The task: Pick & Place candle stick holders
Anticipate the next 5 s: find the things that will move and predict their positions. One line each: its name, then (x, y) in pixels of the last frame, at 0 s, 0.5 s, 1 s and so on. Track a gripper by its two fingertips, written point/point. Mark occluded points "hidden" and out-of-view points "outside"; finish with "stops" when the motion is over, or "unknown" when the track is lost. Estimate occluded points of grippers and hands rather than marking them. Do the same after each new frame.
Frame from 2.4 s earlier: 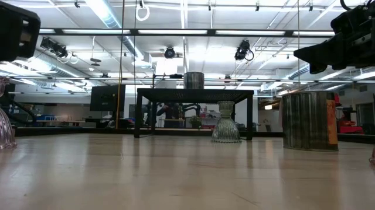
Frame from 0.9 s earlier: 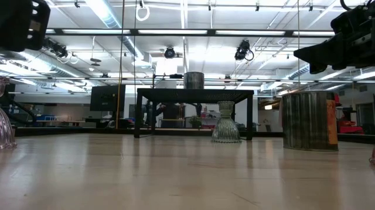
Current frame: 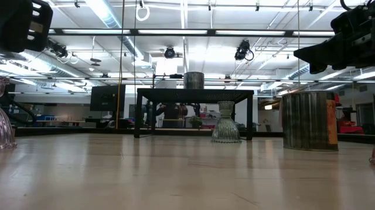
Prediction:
silver cylindrical candle holder: hidden hidden hidden (7, 16) (29, 3) (99, 2) (136, 2) (151, 6) (158, 5) (156, 8) (150, 10)

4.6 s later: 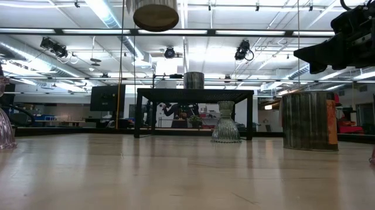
silver cylindrical candle holder: (156, 8) (149, 10) (146, 2) (144, 10) (142, 19) (142, 28) (147, 35) (152, 39) (154, 41) (153, 38) (155, 34)
robot's left gripper: outside outside outside outside (140, 9)/outside (140, 22)/(148, 11) (147, 27)/(157, 19) (148, 32)/(159, 25) (150, 33)/(161, 27) (148, 30)/(159, 25) (151, 26)/(162, 21)

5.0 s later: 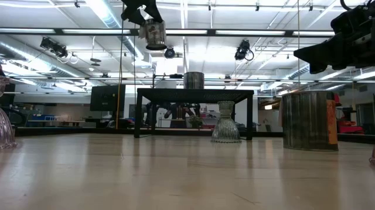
silver cylindrical candle holder: (155, 34) (158, 44) (163, 52) (168, 56) (167, 57) (169, 59) (169, 68) (168, 74) (169, 77) (171, 74) (170, 73)
robot's left gripper: (151, 26)/(162, 21) (153, 33)/(164, 28) (158, 45)/(169, 41) (163, 47)/(174, 43) (163, 48)/(174, 44) (165, 49)/(175, 44) (166, 60)/(177, 56) (165, 68)/(175, 64) (166, 68)/(177, 65) (167, 64)/(178, 61) (167, 64)/(177, 61)

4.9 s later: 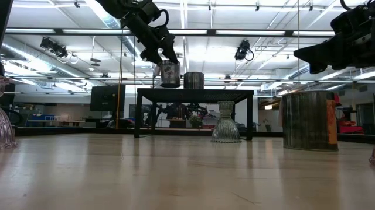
silver cylindrical candle holder: (170, 73) (171, 73) (171, 72) (171, 73) (171, 78) (171, 79) (171, 81) stops
robot's left gripper: (167, 65)/(177, 61) (167, 64)/(178, 61) (167, 63)/(177, 60) (167, 63)/(177, 60) (168, 68)/(179, 64) (168, 69)/(178, 65) (167, 70)/(177, 67) (167, 75)/(175, 72) stops

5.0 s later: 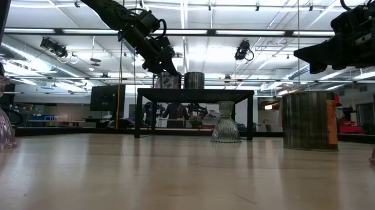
robot's left gripper: (168, 76)/(176, 74) (167, 76)/(176, 74) (167, 75)/(176, 75) (167, 75)/(176, 74) (169, 71)/(178, 69) (169, 62)/(178, 59) (166, 55)/(174, 52) (168, 59)/(176, 55) (164, 56)/(168, 50) (157, 53)/(156, 46) (148, 47)/(133, 35)

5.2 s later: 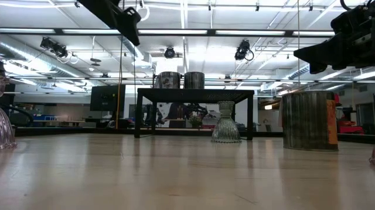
pink ribbed glass candlestick holder: (1, 114) (1, 114) (1, 114) (1, 114) (1, 114) (1, 114) (1, 114) (1, 114) (2, 114) (3, 113) (8, 105)
robot's left gripper: (138, 45)/(115, 30) (108, 37)/(65, 15) (60, 29)/outside (29, 69)/outside (31, 89)/outside (29, 96)/outside (23, 105)/outside (14, 104)/outside (14, 103)/outside (7, 102)/outside (4, 102)/outside

